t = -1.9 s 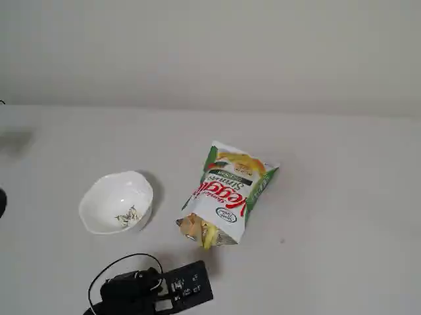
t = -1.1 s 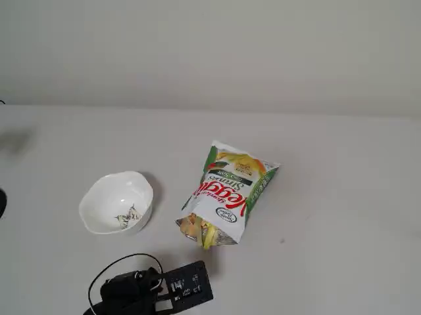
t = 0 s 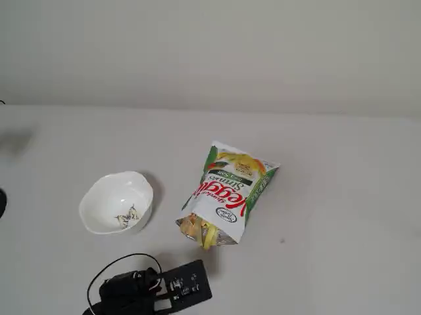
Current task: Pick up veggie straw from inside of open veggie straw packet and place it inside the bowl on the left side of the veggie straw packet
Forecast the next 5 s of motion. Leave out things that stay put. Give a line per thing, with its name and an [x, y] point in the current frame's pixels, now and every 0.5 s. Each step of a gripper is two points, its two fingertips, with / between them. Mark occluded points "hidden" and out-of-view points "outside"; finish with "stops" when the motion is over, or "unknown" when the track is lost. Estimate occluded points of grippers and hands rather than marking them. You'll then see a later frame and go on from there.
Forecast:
yellow veggie straw: [210, 235] [210, 235] [210, 235] [210, 235] hidden hidden hidden hidden hidden [120, 195] [123, 201]
black robot gripper: [145, 295]/[147, 302] [145, 293]/[150, 298] [168, 266]/[176, 271] [189, 243]/[201, 249] [202, 237]/[216, 242] [206, 237]/[217, 241] [207, 238]/[215, 242] [188, 230]/[194, 233] [155, 216]/[162, 219] [122, 202]/[129, 204] [125, 217]/[130, 222]

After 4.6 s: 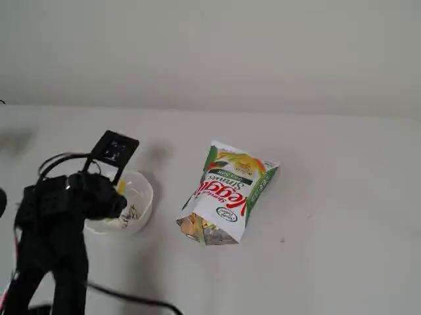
yellow veggie straw: [120, 195] [124, 202] [128, 210] [130, 215] stops
black robot gripper: [116, 199]/[122, 201] [128, 222]/[132, 227] [140, 245]/[143, 253] [151, 271]/[152, 280] [161, 299]/[161, 306] [162, 305]/[162, 311] stops

